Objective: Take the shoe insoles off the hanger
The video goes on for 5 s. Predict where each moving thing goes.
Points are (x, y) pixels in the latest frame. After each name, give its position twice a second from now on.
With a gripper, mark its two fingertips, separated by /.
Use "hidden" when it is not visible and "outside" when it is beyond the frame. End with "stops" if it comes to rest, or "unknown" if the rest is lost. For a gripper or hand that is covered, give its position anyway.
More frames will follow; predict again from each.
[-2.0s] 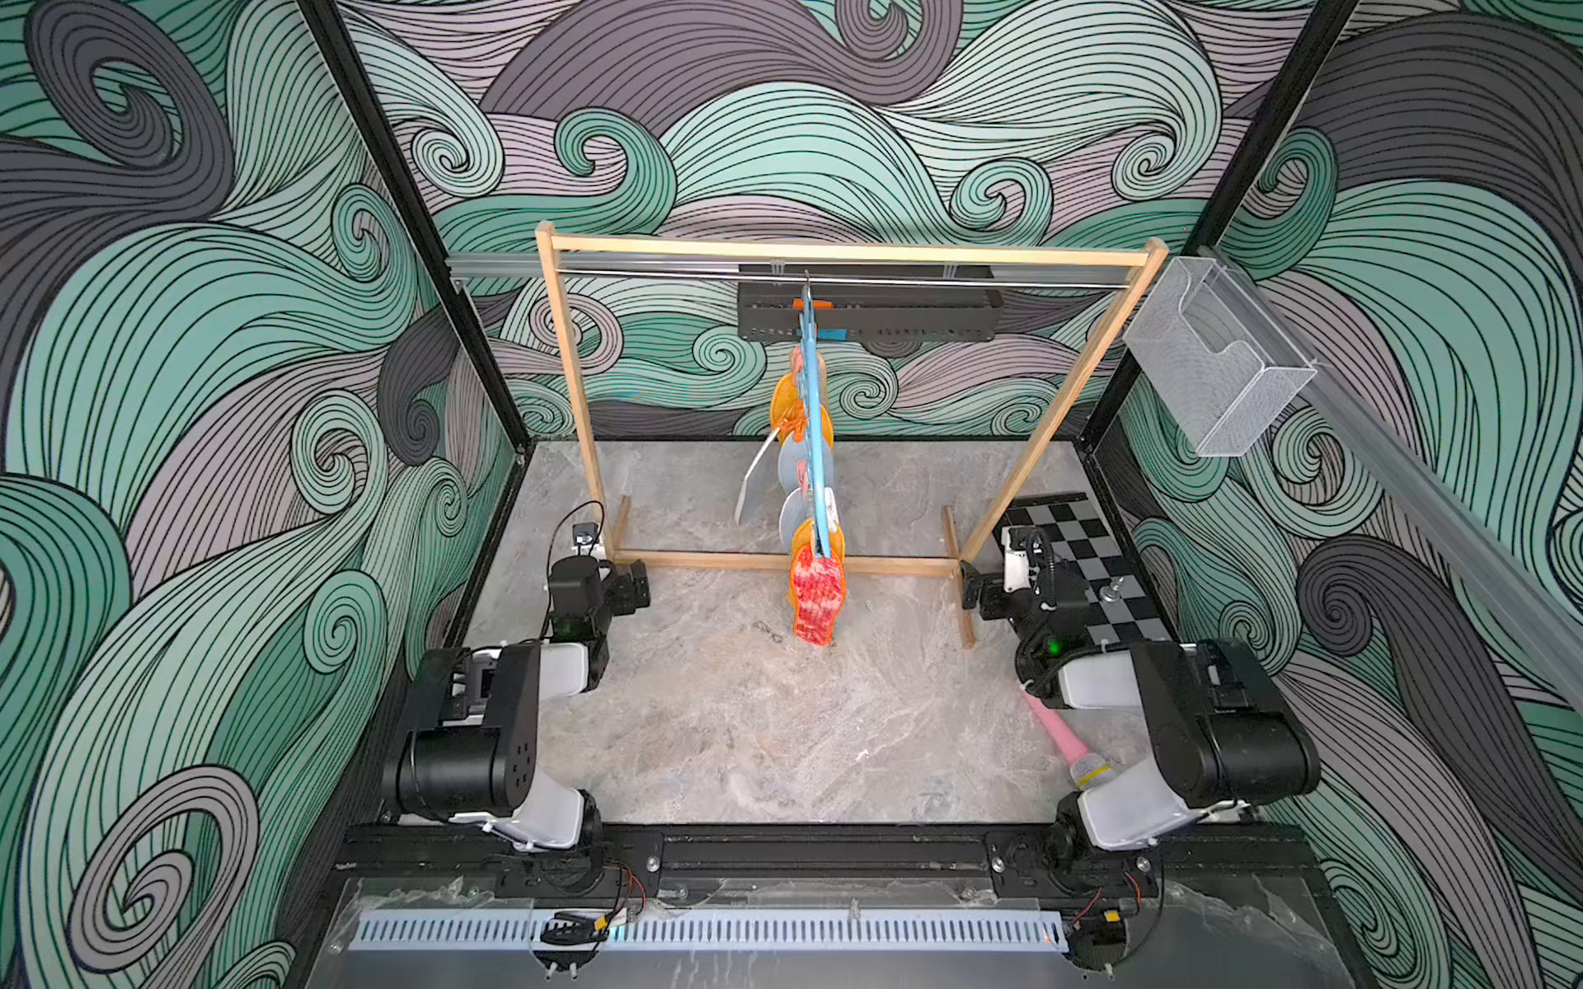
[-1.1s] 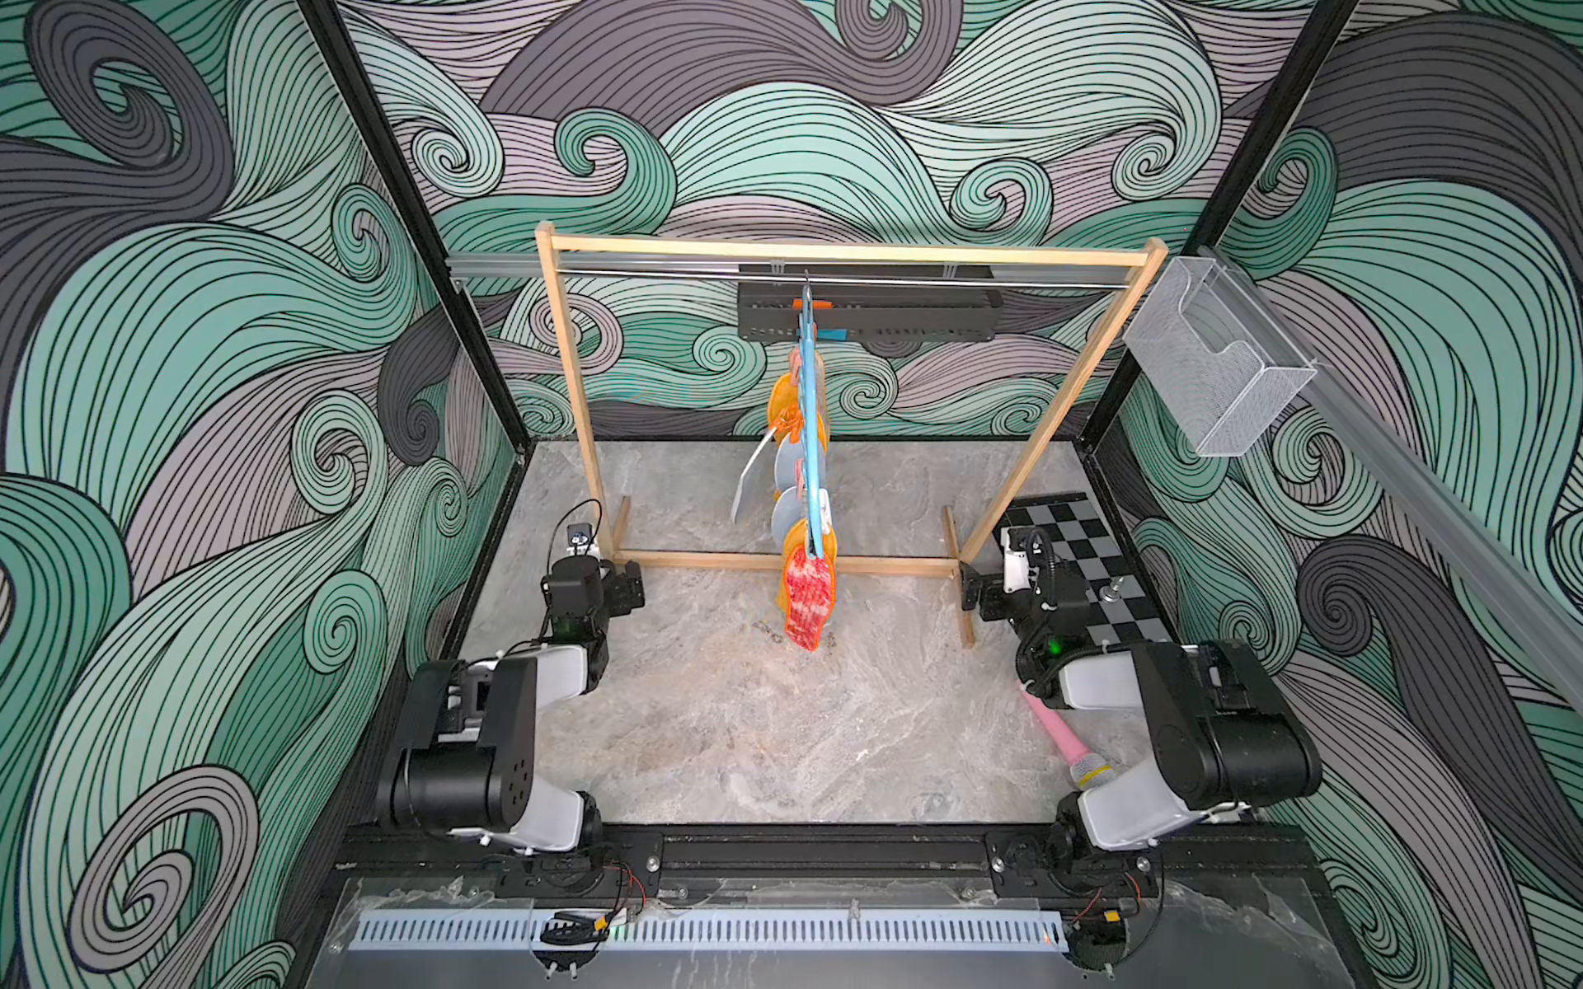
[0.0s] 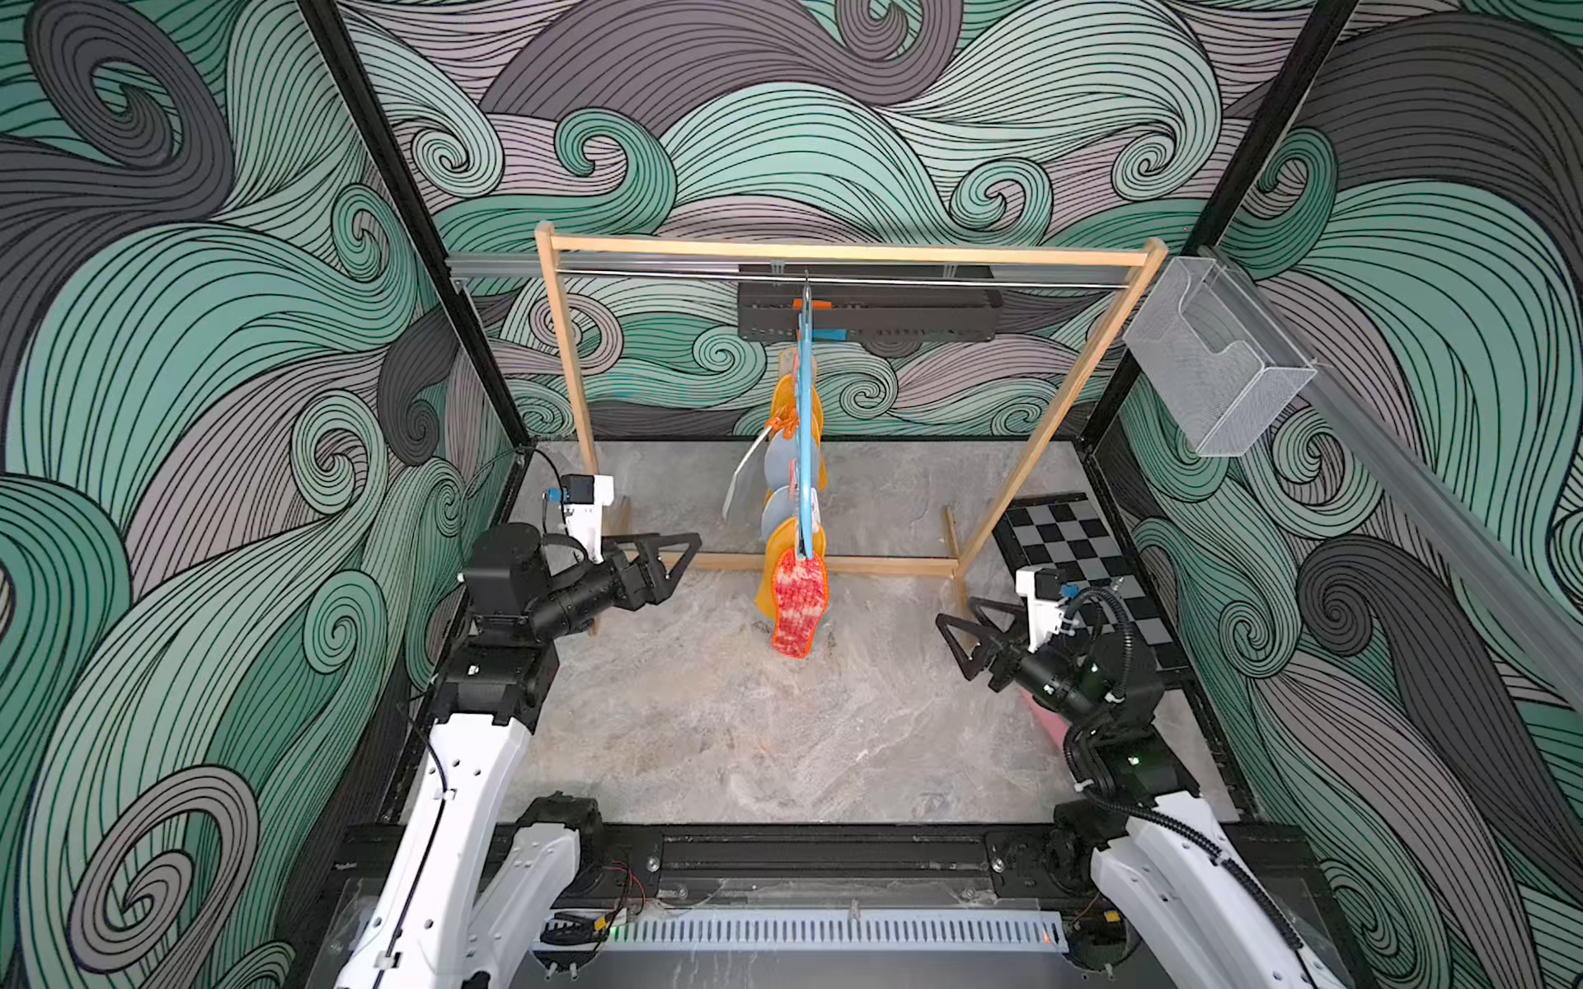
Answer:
red patterned insole: (796, 601) (811, 591) (792, 599) (802, 595) (791, 603) (795, 614) (809, 629) (809, 633) (809, 633) (808, 633) (804, 651)
orange insole: (787, 574) (809, 568) (784, 573) (799, 571) (790, 567) (798, 568) (832, 557) (795, 568) (823, 560) (800, 572) (798, 563)
robot's left gripper: (661, 538)/(697, 540) (730, 554)/(754, 590) (724, 577)/(748, 616) (725, 576)/(749, 615) (724, 575)/(748, 613) (722, 574)/(747, 610) (767, 559)/(785, 586) (791, 552)/(806, 579) (816, 527)/(827, 549) (826, 531)/(829, 535) (825, 528)/(827, 532)
robot's right gripper: (937, 618)/(967, 602) (905, 662)/(924, 632) (837, 621)/(849, 581) (800, 601)/(807, 571) (791, 612)/(793, 601) (801, 627)/(801, 624) (812, 648)/(812, 645) stops

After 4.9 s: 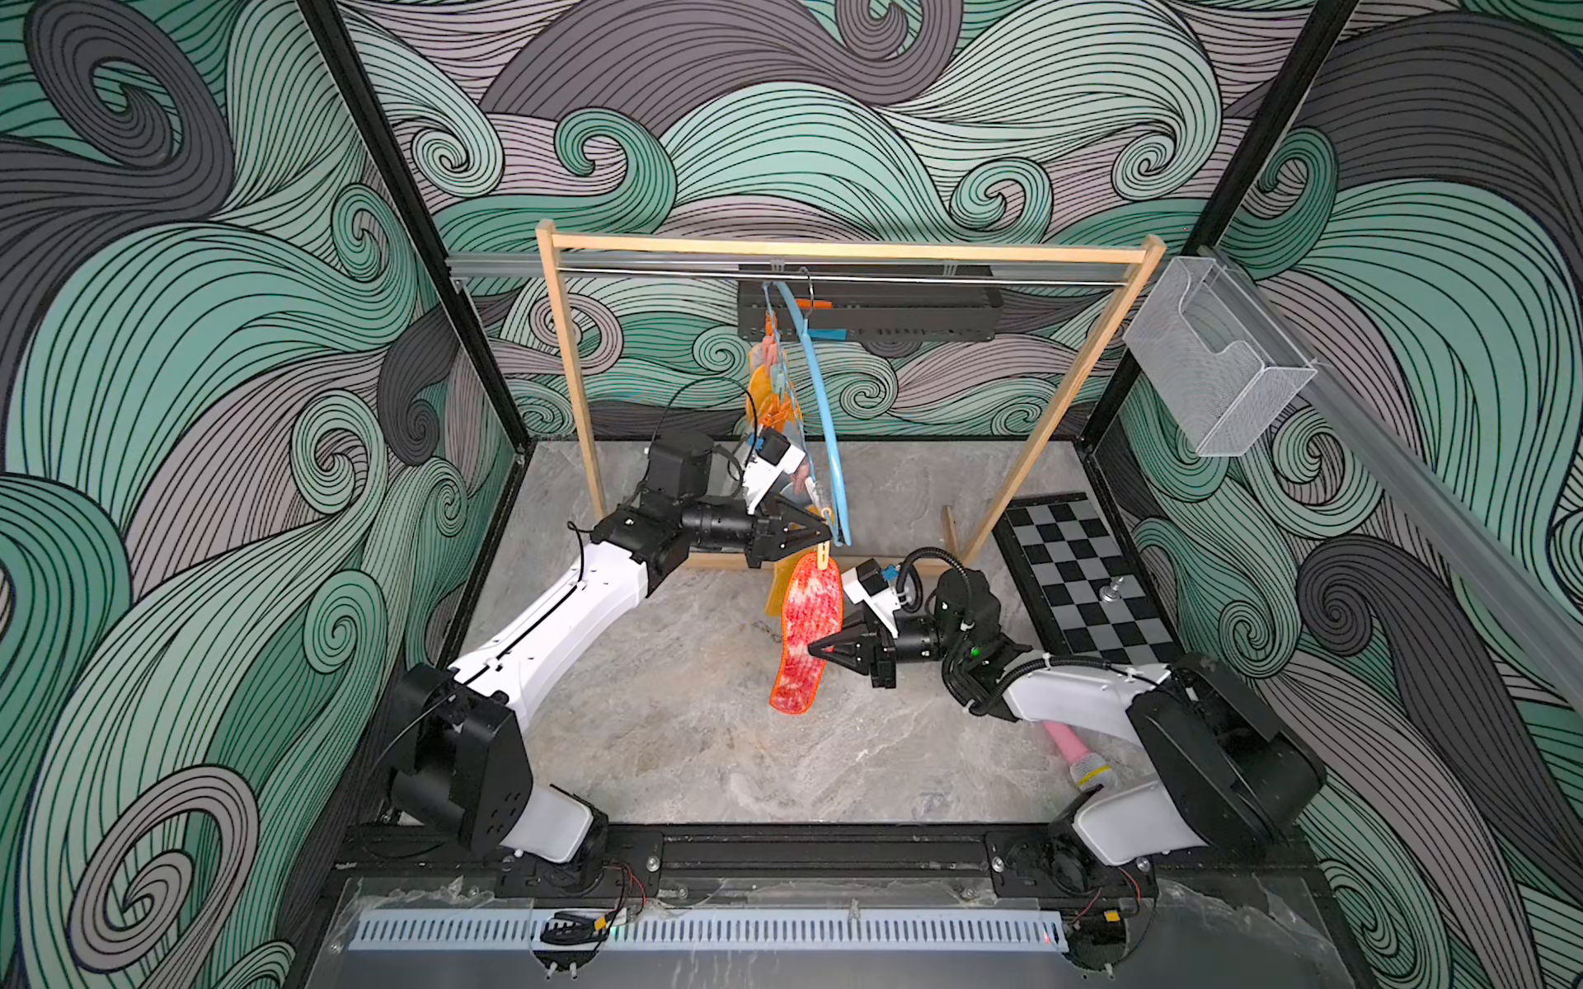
red patterned insole: (806, 635) (794, 714) (712, 737) (621, 729) (603, 727) (617, 724) (608, 723) stops
robot's right gripper: (808, 649)/(808, 646) (805, 718)/(806, 717) (714, 730)/(716, 730) (623, 719)/(625, 719) (604, 711)/(613, 714) (634, 721)/(649, 723) (625, 726)/(630, 726) (663, 747)/(675, 744) (773, 788)/(779, 773) (895, 717)/(919, 663) (883, 734)/(910, 686)

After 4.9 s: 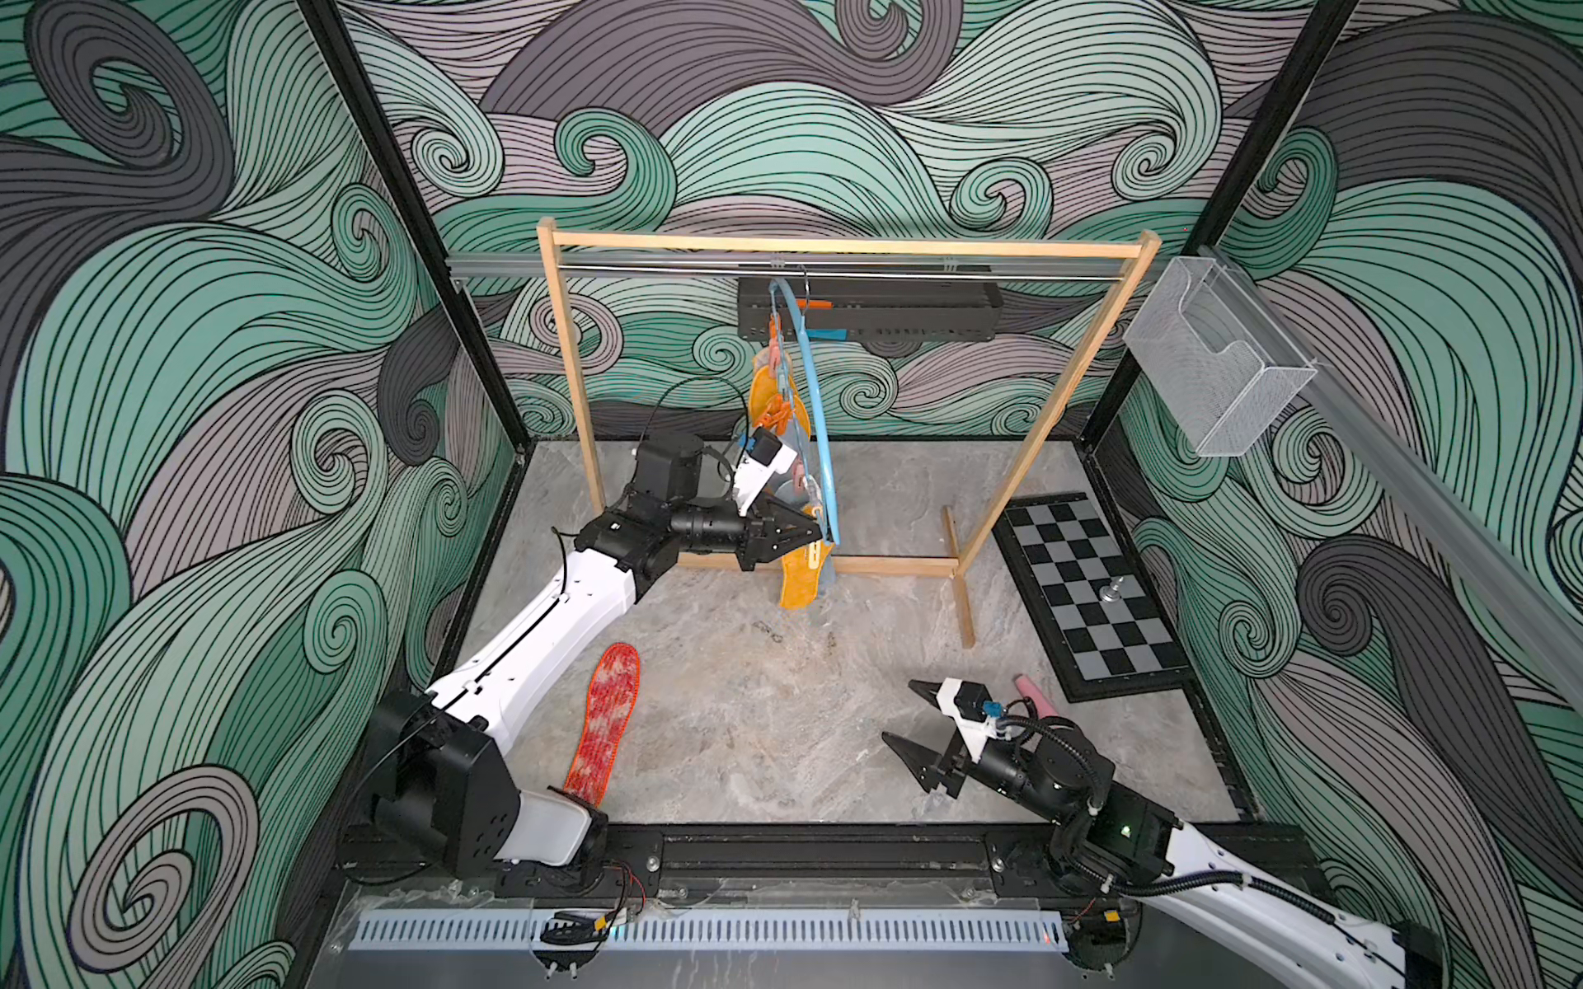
orange insole: (801, 559) (804, 574) (814, 554) (809, 557) (811, 563) (806, 562) (805, 562) (799, 574) (797, 587) stops
robot's left gripper: (815, 526)/(819, 531) (801, 523)/(819, 547) (707, 606)/(741, 630) (635, 653)/(681, 683) (632, 654)/(678, 684) (632, 654)/(679, 684) (631, 654)/(679, 684) (631, 654)/(679, 684) (634, 654)/(682, 684) (715, 577)/(751, 597) (781, 514)/(808, 531)
robot's right gripper: (883, 735)/(909, 687) (885, 730)/(912, 683) (884, 730)/(911, 684) (881, 733)/(908, 686) (852, 740)/(876, 693) (819, 638)/(839, 609) (821, 573)/(835, 546) (811, 571)/(813, 559) (814, 576)/(814, 575) (819, 584)/(819, 583) (820, 587)/(820, 586)

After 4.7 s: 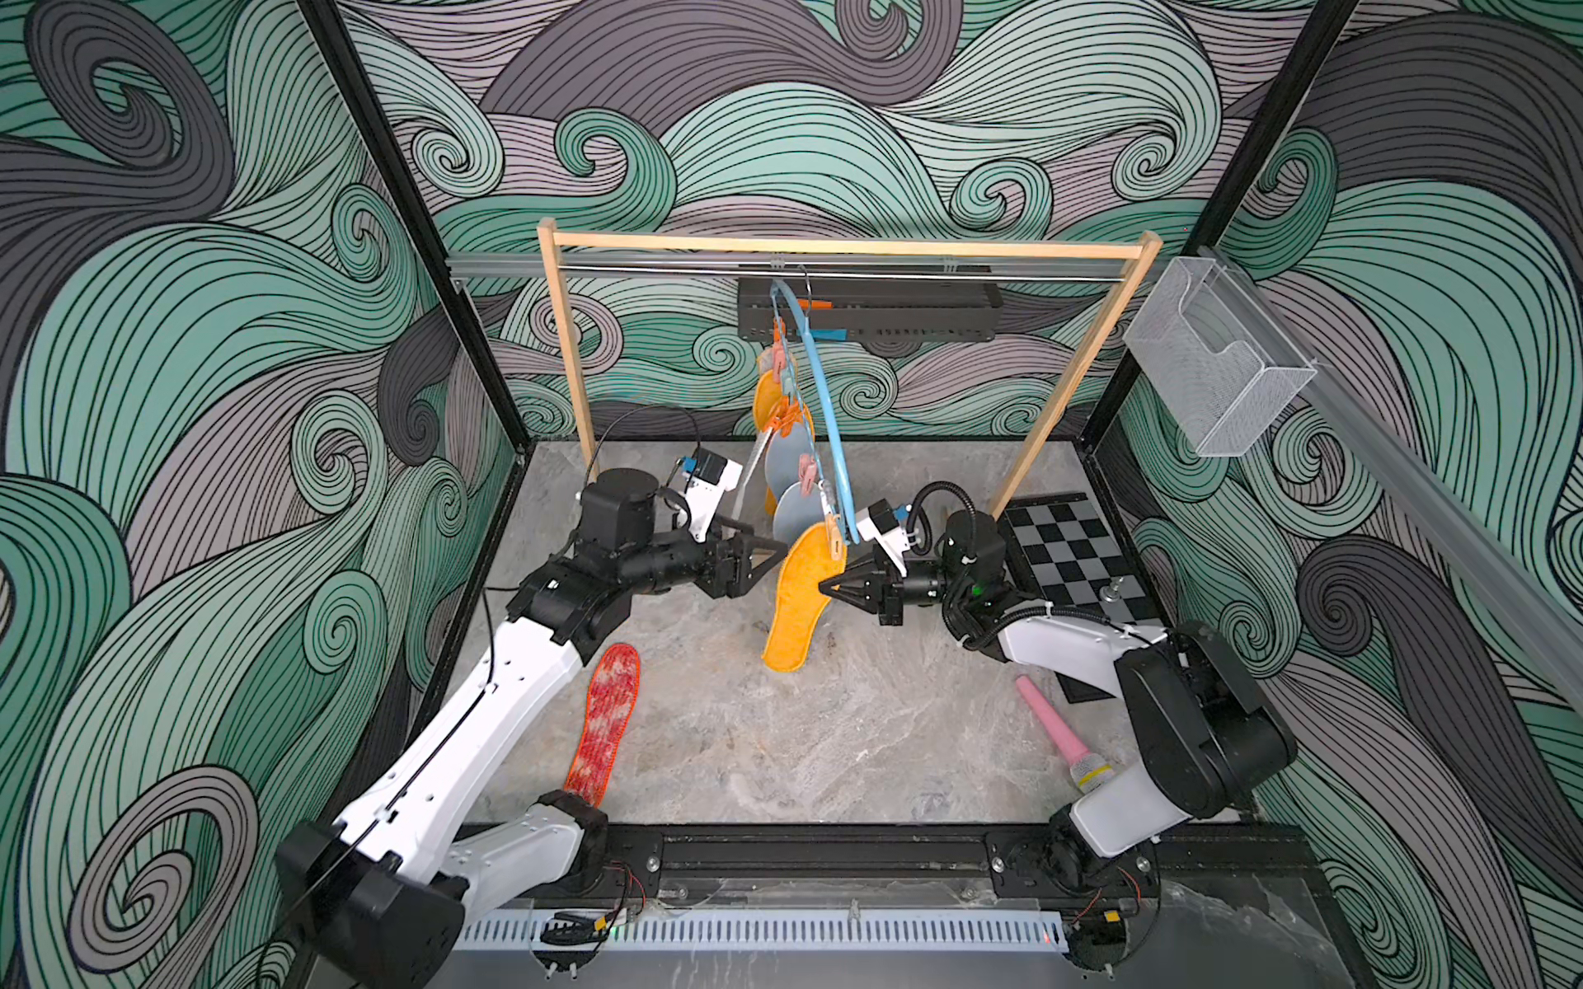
orange insole: (804, 596) (804, 597) (804, 598) (804, 599) (804, 600) (812, 617) (793, 650) (739, 683) (686, 715) (669, 723) (660, 725)
robot's left gripper: (753, 531)/(784, 550) (790, 511)/(814, 525) (806, 503)/(825, 513) (823, 501)/(839, 509) (831, 501)/(837, 505) (828, 500)/(834, 504) (823, 499)/(830, 504) stops
robot's right gripper: (820, 585)/(820, 584) (820, 589)/(820, 588) (821, 588)/(821, 587) (821, 589)/(821, 588) (821, 589)/(821, 588) (825, 599)/(825, 597) (828, 661)/(829, 660) (767, 705)/(768, 705) (696, 694)/(697, 695) (668, 687)/(671, 688) (675, 693)/(688, 696)

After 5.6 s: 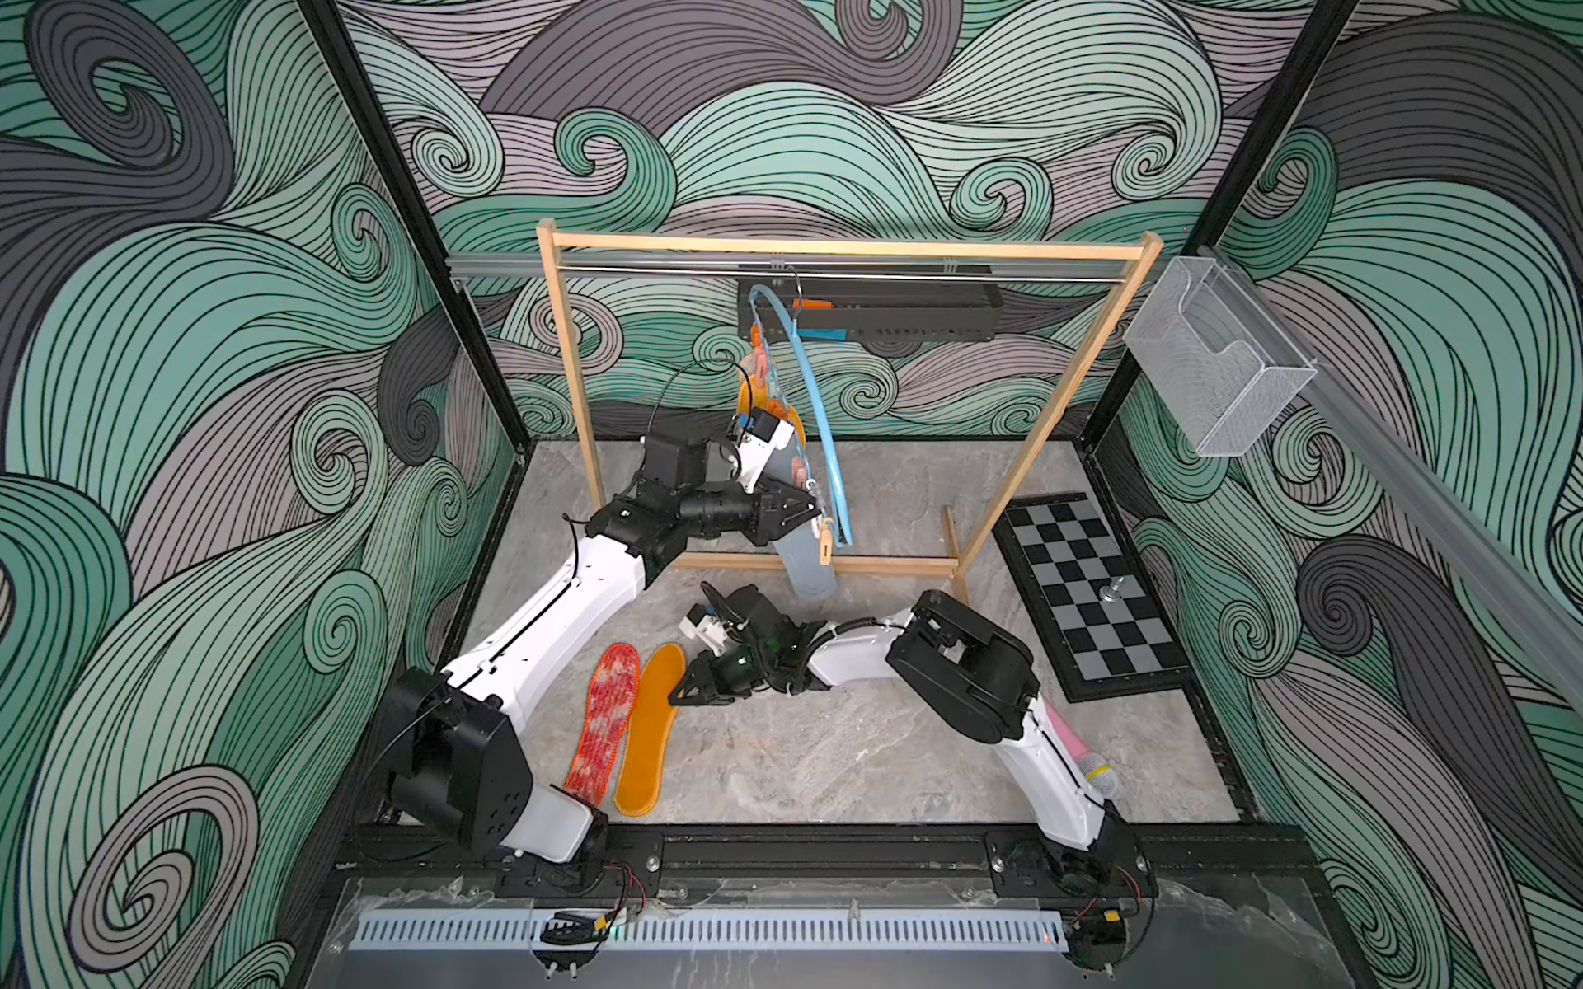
robot's left gripper: (813, 501)/(820, 506) (813, 501)/(820, 506) (813, 501)/(820, 506) (813, 502)/(820, 507) (811, 501)/(818, 506) (795, 511)/(816, 525) (702, 610)/(735, 635) (664, 635)/(702, 659) stops
robot's right gripper: (670, 701)/(677, 701) (682, 693)/(703, 688) (766, 755)/(781, 741) (867, 766)/(874, 741) (893, 772)/(899, 747) (892, 772)/(899, 749) (892, 772)/(899, 748) (888, 772)/(896, 748) (867, 715)/(882, 700) (833, 577)/(851, 562) (806, 537)/(816, 516)

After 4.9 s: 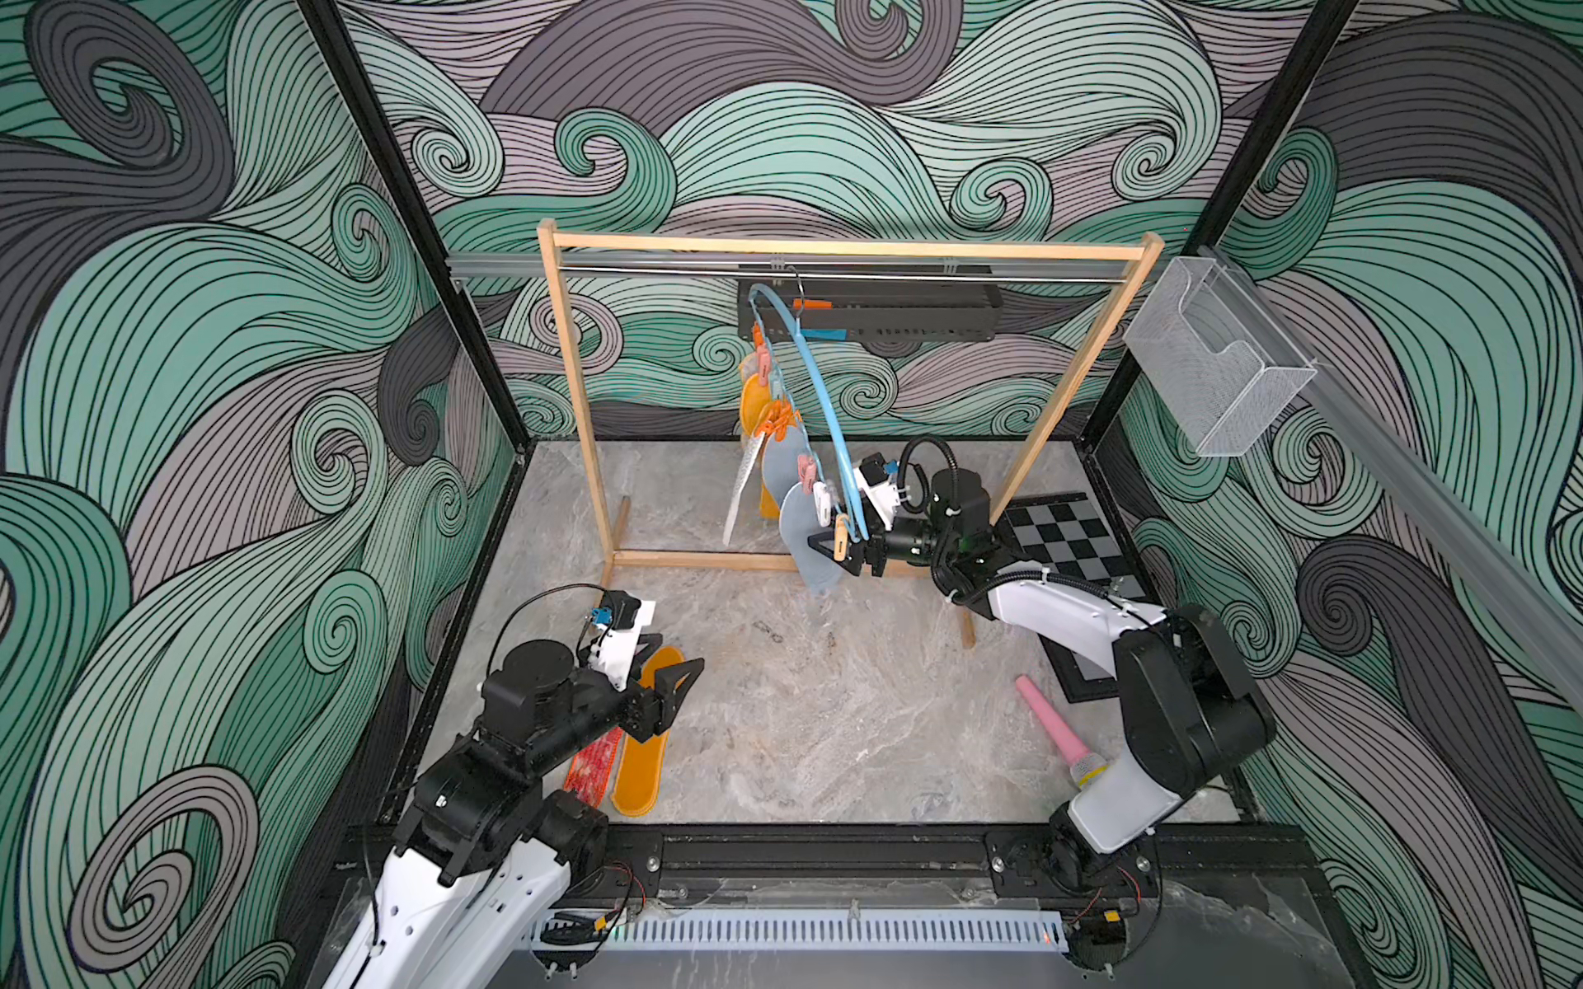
blue-grey insole: (809, 537) (802, 534) (808, 543) (797, 556) (796, 559) (797, 561) (798, 564) (799, 567) (799, 568) (799, 569) (806, 603)
robot's left gripper: (665, 640)/(702, 663) (667, 641)/(704, 665) (668, 642)/(705, 666) (668, 642)/(705, 666) (669, 642)/(707, 665) (717, 569)/(754, 586) (771, 495)/(799, 511) (791, 475)/(812, 490) (809, 466)/(818, 475) (812, 465)/(815, 469) (794, 459)/(798, 462)
robot's right gripper: (809, 540)/(821, 518) (807, 539)/(815, 521) (807, 545)/(816, 524) (795, 549)/(795, 547) (796, 554)/(796, 553) (796, 557)/(796, 556) (797, 557)/(797, 556) (797, 561)/(797, 560) (797, 562)/(797, 561) (797, 563)/(797, 562) (802, 635)/(802, 634)

